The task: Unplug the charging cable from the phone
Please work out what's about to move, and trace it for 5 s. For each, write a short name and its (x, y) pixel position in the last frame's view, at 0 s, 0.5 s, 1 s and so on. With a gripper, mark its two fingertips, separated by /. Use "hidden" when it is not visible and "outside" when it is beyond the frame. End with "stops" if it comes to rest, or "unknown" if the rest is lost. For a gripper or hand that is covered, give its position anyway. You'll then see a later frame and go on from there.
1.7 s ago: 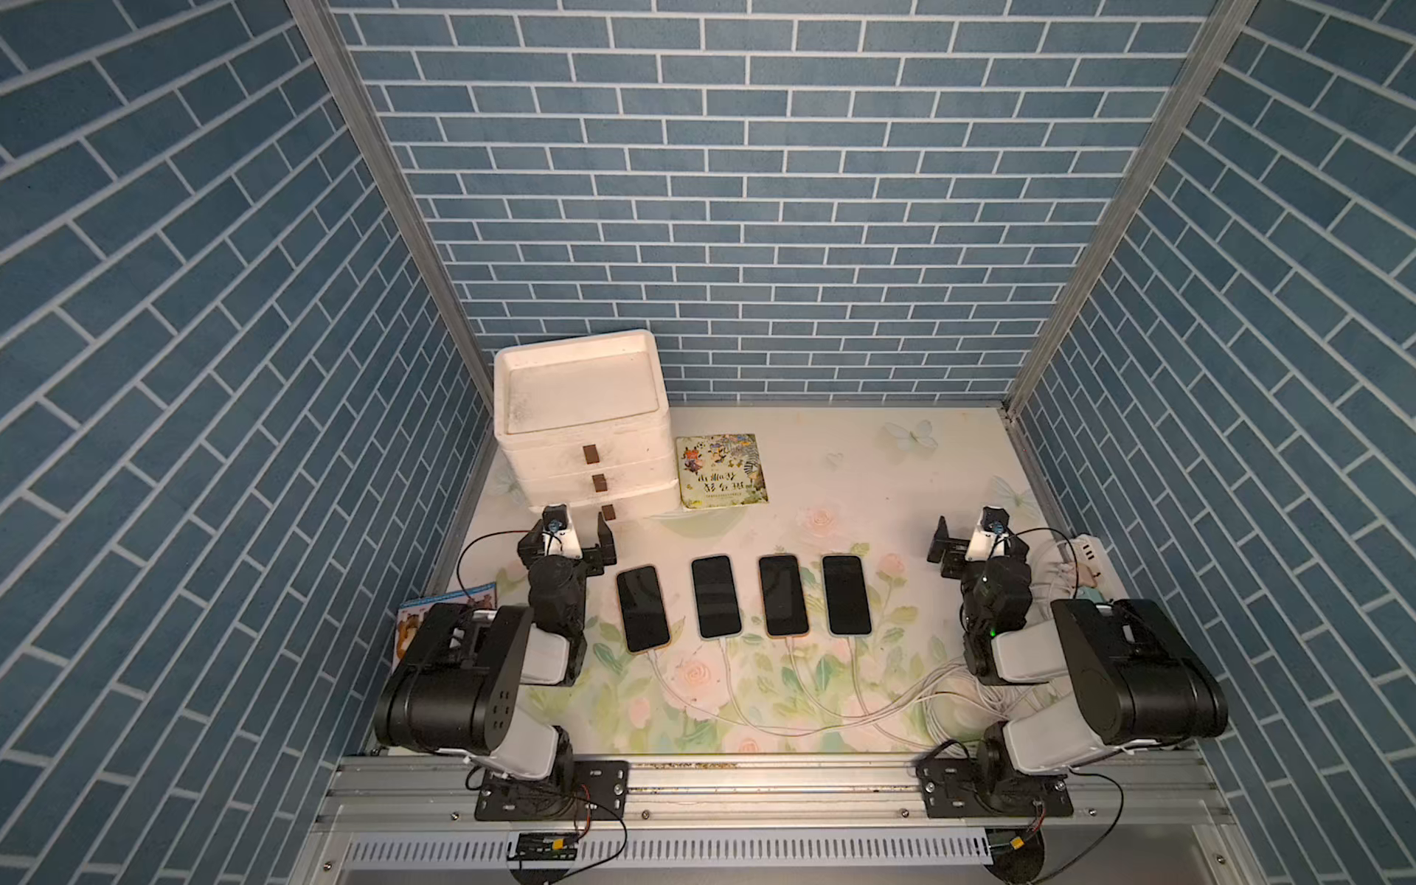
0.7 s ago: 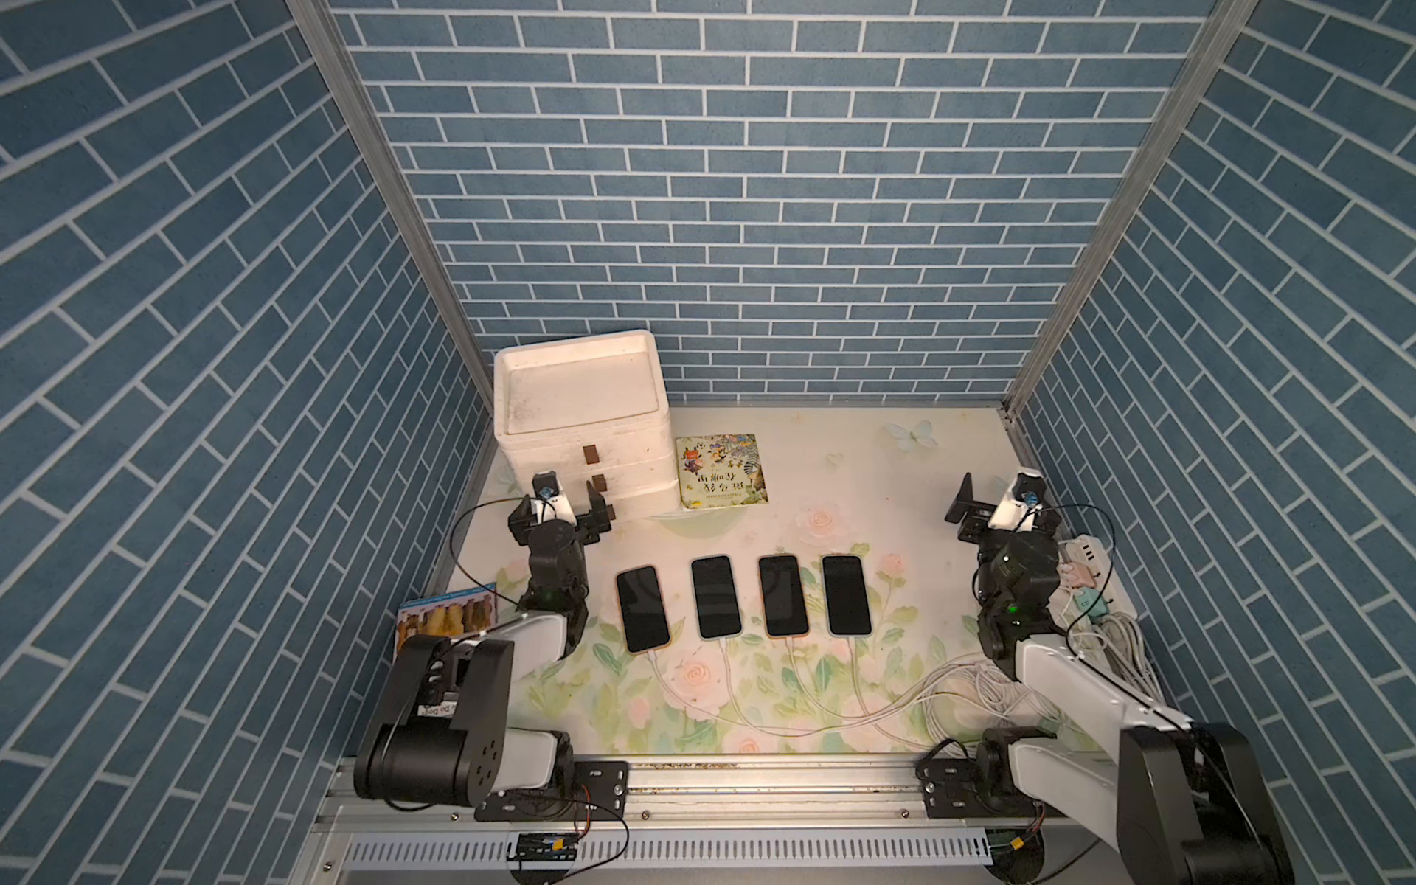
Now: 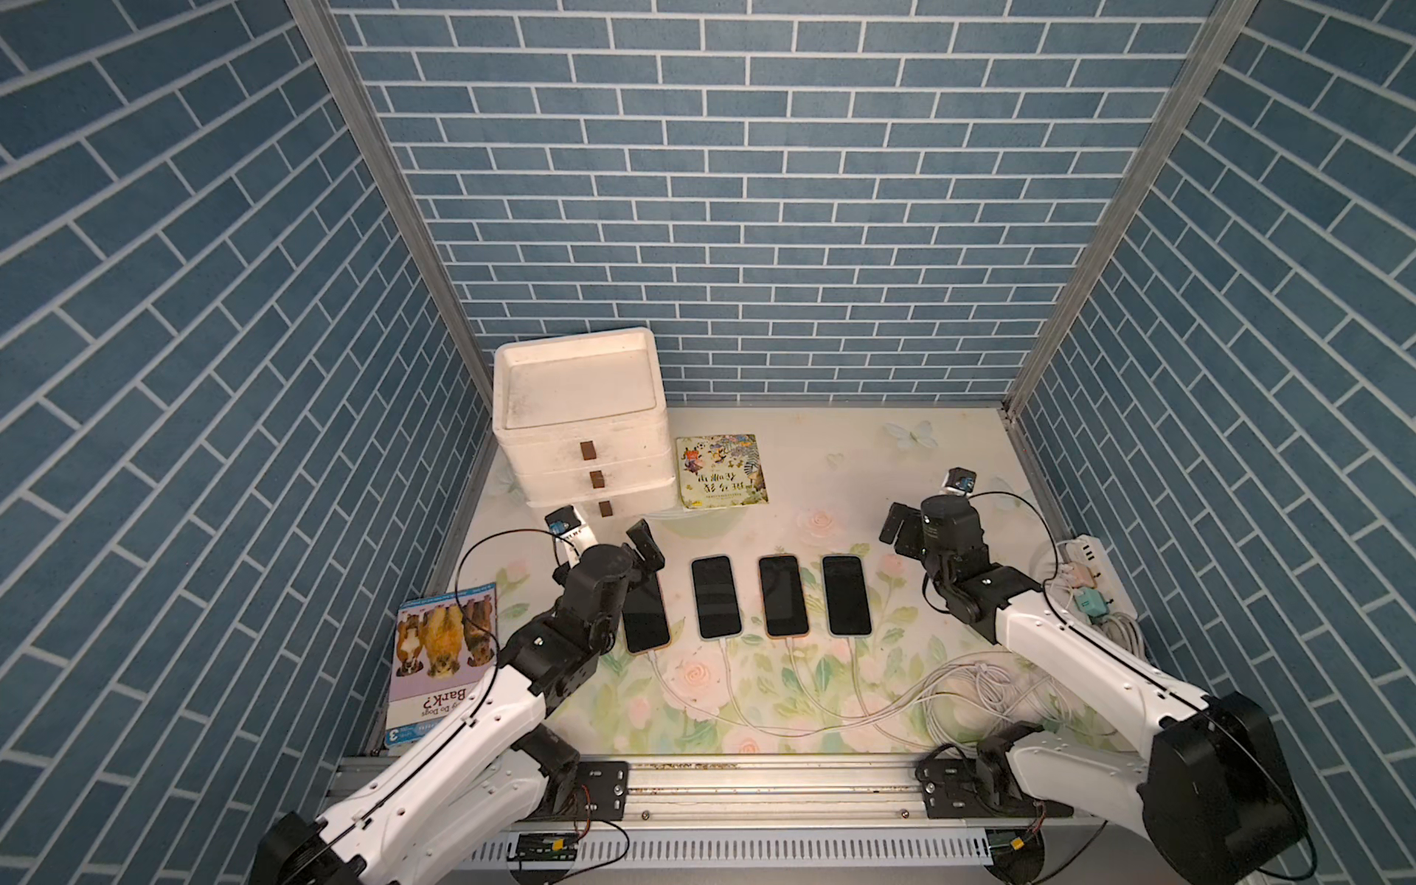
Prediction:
black smartphone: (845, 593) (845, 593) (845, 593) (845, 593) (847, 593) (854, 590) (860, 584) (863, 580) (866, 572) (870, 564) (878, 572)
robot's left gripper: (593, 549)/(645, 523) (668, 602)/(724, 596) (699, 607)/(757, 604) (710, 614)/(767, 612) (759, 625)/(812, 632) (778, 640)/(817, 649) (805, 654)/(836, 664) (853, 666)/(875, 677) (863, 674)/(866, 675) (862, 672)/(865, 674) (843, 651)/(878, 670)
robot's right gripper: (890, 508)/(944, 525) (836, 560)/(887, 564) (823, 589)/(875, 588) (821, 596)/(871, 595) (826, 594)/(867, 594) (831, 596)/(872, 598) (838, 582)/(879, 585) (840, 579)/(881, 582) (845, 576)/(885, 580) (847, 566)/(887, 571) (862, 555)/(903, 564)

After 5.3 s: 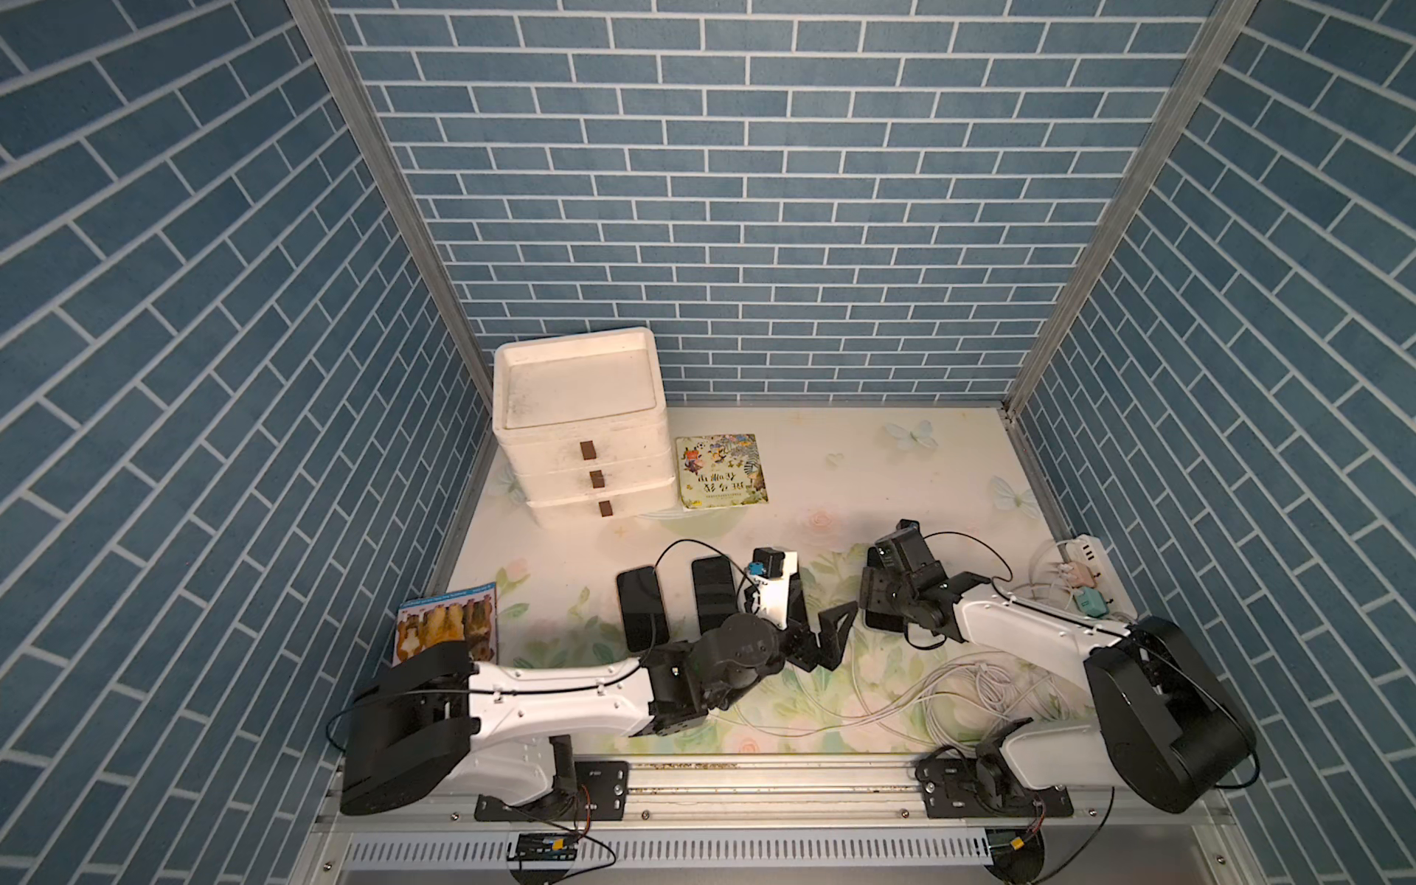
robot's left gripper: (802, 585)/(855, 606) (699, 592)/(759, 593) (692, 603)/(750, 601) (684, 605)/(742, 600) (682, 611)/(738, 606) (685, 612)/(741, 607) (688, 615)/(743, 611) stops
robot's right gripper: (863, 585)/(905, 591) (841, 592)/(892, 593) (847, 560)/(902, 562) (784, 574)/(831, 569) (759, 605)/(809, 594) (760, 611)/(808, 601) (760, 606)/(802, 599) (755, 606)/(803, 596) (756, 603)/(798, 596) (758, 601)/(800, 594) (770, 604)/(812, 597)

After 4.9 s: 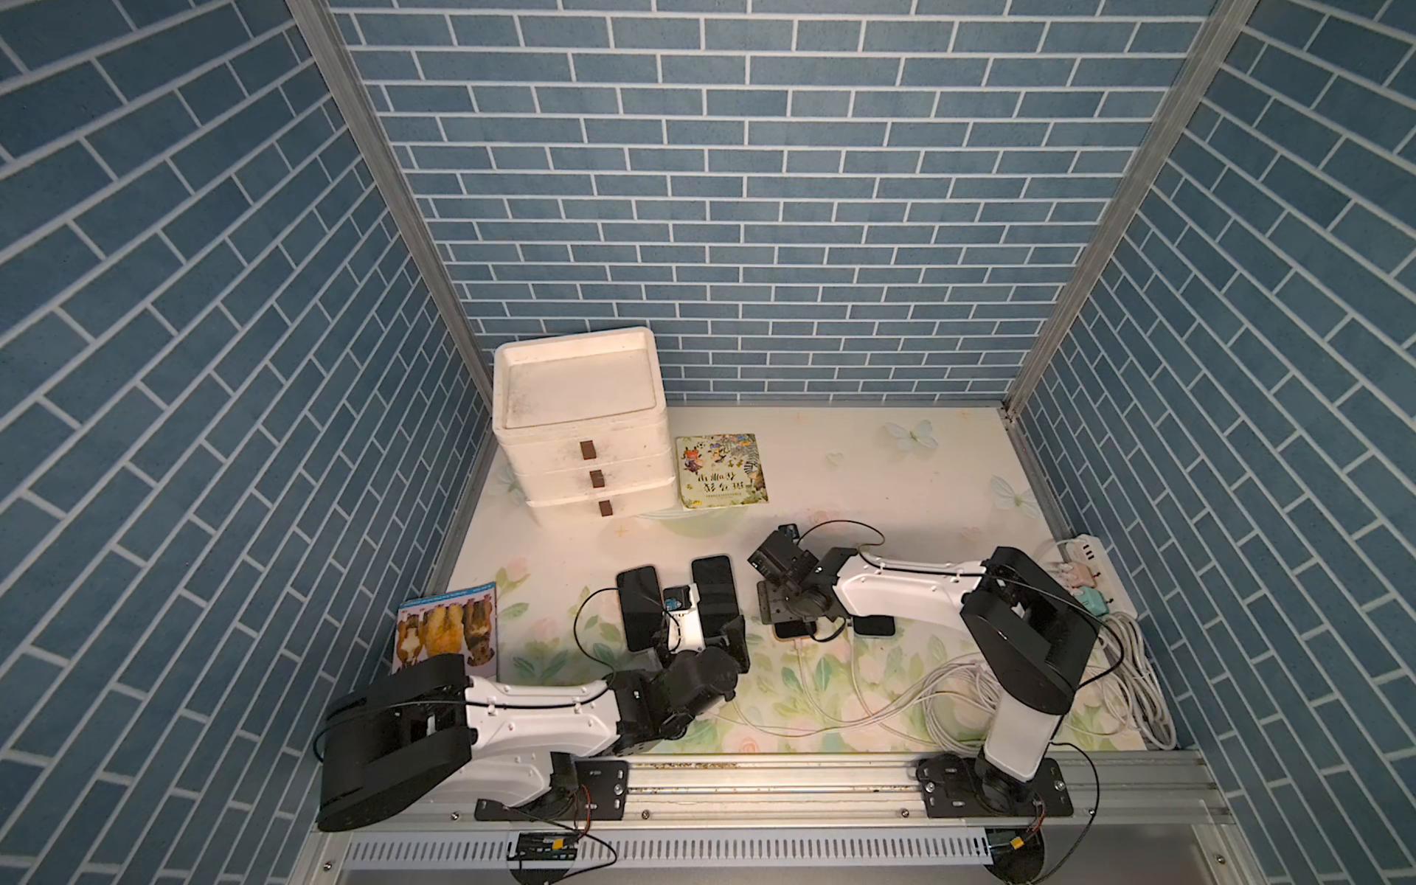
black smartphone: (790, 595) (792, 589) (794, 581) (796, 573) (802, 567) (806, 568) (810, 567) (810, 569) (810, 568) (810, 564) (811, 551)
robot's left gripper: (691, 623)/(742, 620) (695, 624)/(744, 621) (701, 635)/(746, 635) (742, 644)/(778, 654) (767, 650)/(798, 663) (790, 653)/(815, 667) (801, 655)/(819, 666) (806, 658)/(814, 663) stops
robot's right gripper: (767, 603)/(809, 597) (769, 593)/(811, 588) (773, 585)/(816, 580) (775, 578)/(818, 575) (781, 574)/(823, 571) stops

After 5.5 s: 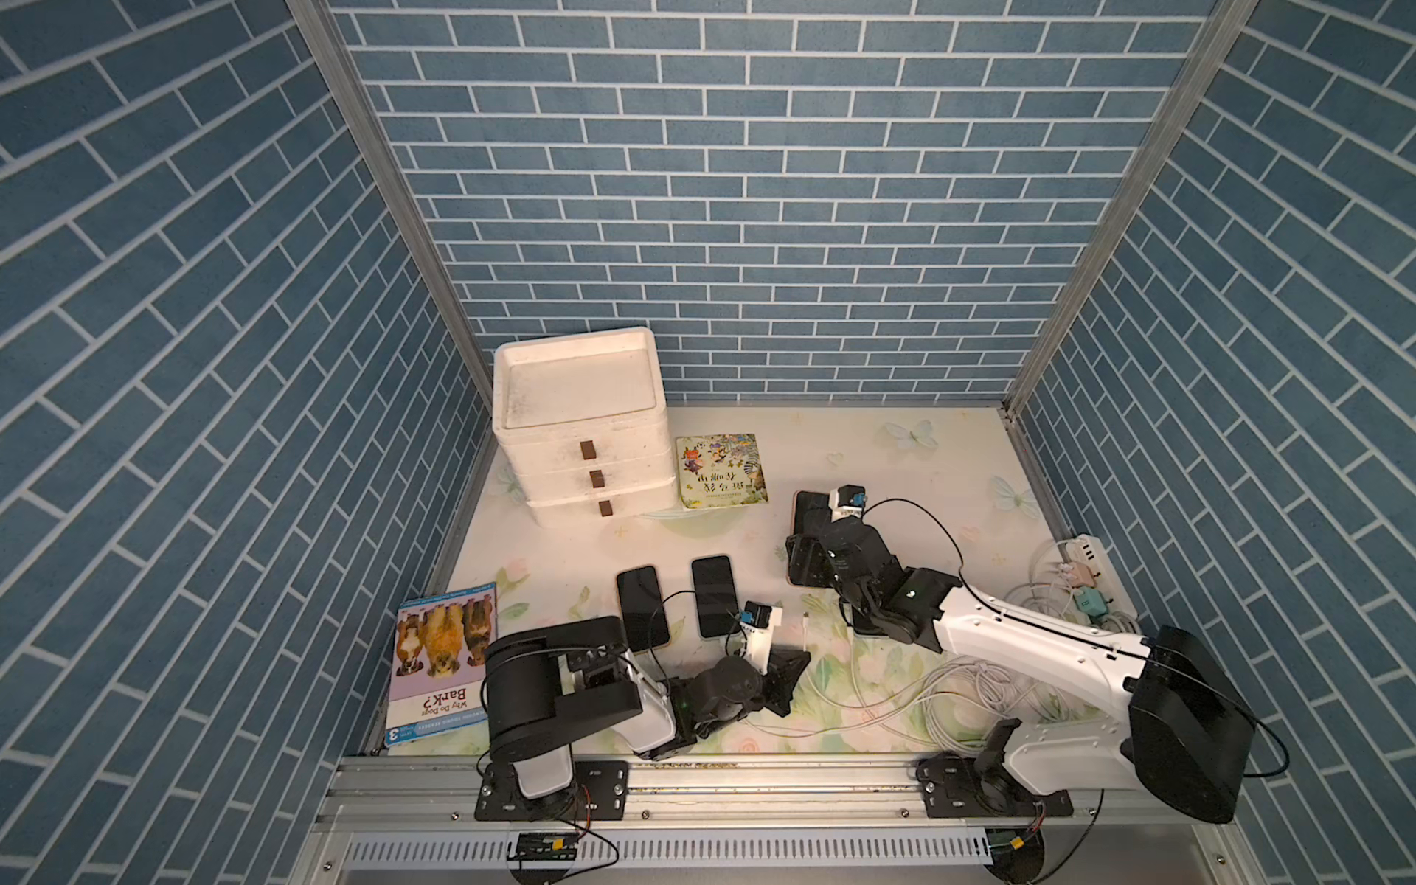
black smartphone: (812, 538) (823, 575) (802, 589) stops
robot's left gripper: (806, 656)/(809, 657) (781, 645)/(806, 657) (734, 613)/(772, 622) (722, 611)/(772, 619) (709, 609)/(767, 615) (689, 605)/(748, 603) (668, 602)/(727, 595) (669, 599)/(725, 591) (683, 589)/(740, 582) (691, 582)/(747, 574) (684, 594)/(738, 586)
robot's right gripper: (789, 540)/(831, 544) (804, 579)/(846, 578) (776, 597)/(817, 591) (772, 599)/(812, 593) (764, 599)/(814, 597) (773, 578)/(827, 577) (820, 566)/(862, 571) (819, 583)/(828, 583) (835, 579)/(842, 579) (827, 574)/(872, 575) (815, 574)/(859, 574)

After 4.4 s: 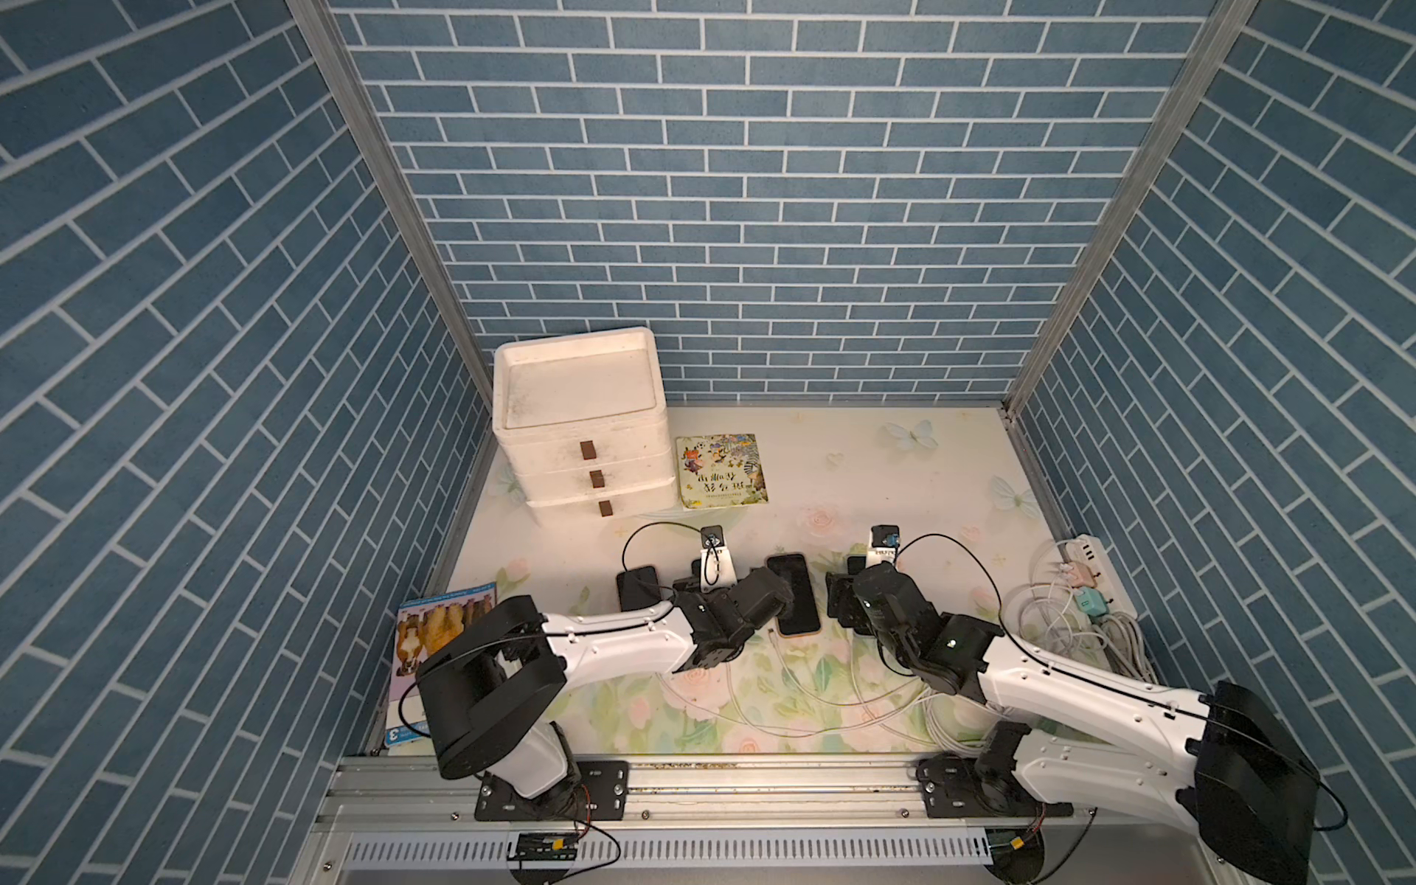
robot's left gripper: (694, 579)/(750, 572) (685, 592)/(739, 585) (693, 591)/(746, 587) (692, 598)/(740, 594) (696, 597)/(742, 592) (698, 607)/(750, 597) (701, 610)/(743, 603) (701, 609)/(743, 603) (700, 609)/(742, 602) (700, 595)/(744, 586) (697, 589)/(740, 578)
robot's right gripper: (827, 576)/(868, 577) (820, 572)/(864, 574) (810, 576)/(853, 575) (808, 573)/(851, 573) (809, 571)/(851, 571) (812, 570)/(855, 571) (815, 568)/(857, 569) (811, 570)/(853, 570) (794, 612)/(828, 603) (775, 632)/(811, 619) (748, 663)/(773, 644)

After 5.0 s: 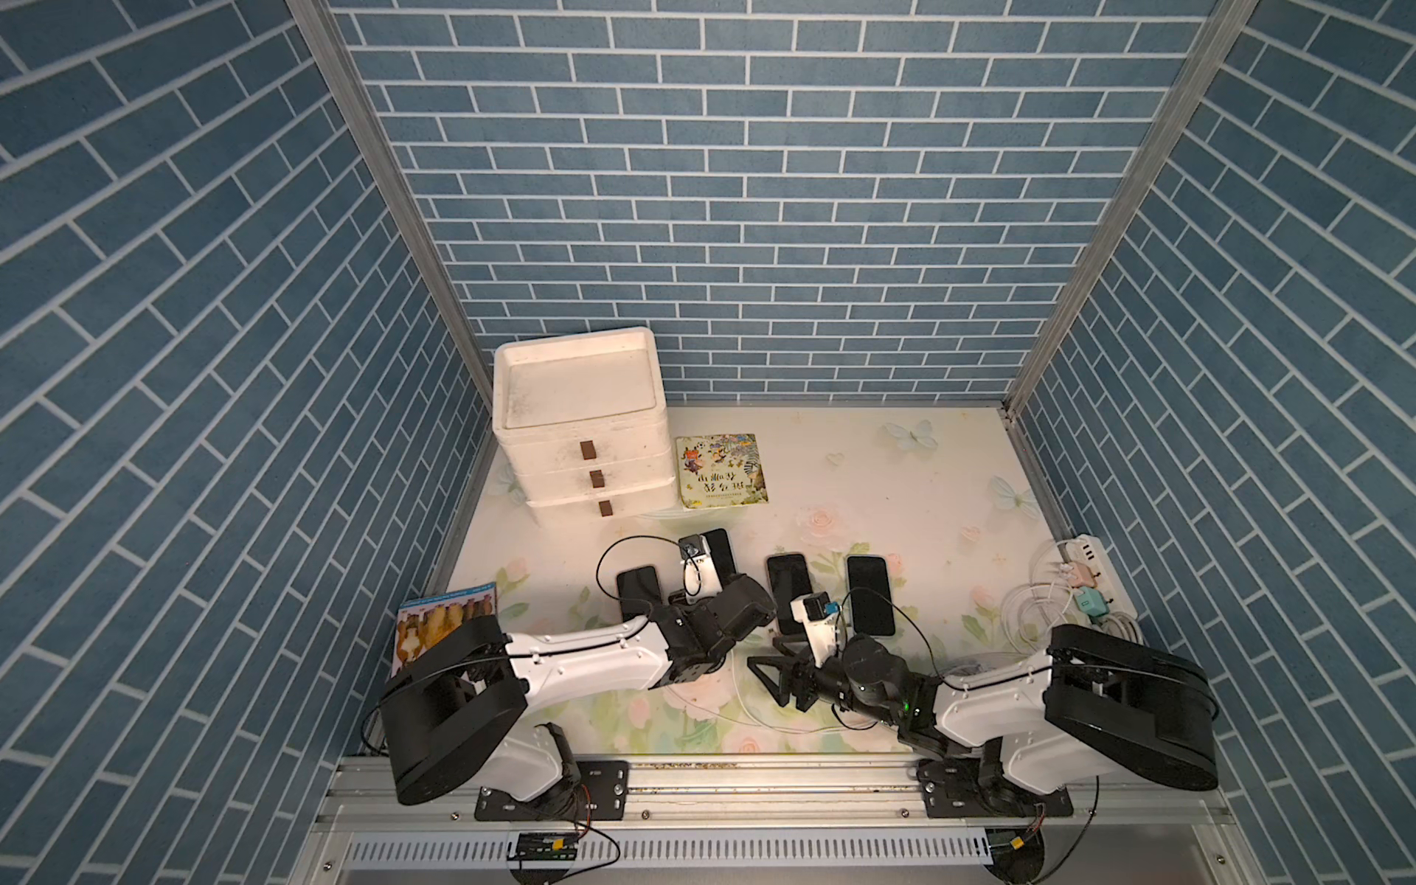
robot's right gripper: (748, 663)/(773, 644) (730, 655)/(746, 643) (728, 650)/(740, 642) (730, 648)/(736, 645) (733, 649)/(735, 648) (732, 648)/(734, 647) (731, 654)/(732, 653) (735, 655)/(737, 654) (730, 663)/(752, 649) (769, 620)/(796, 611) (780, 617)/(808, 609)

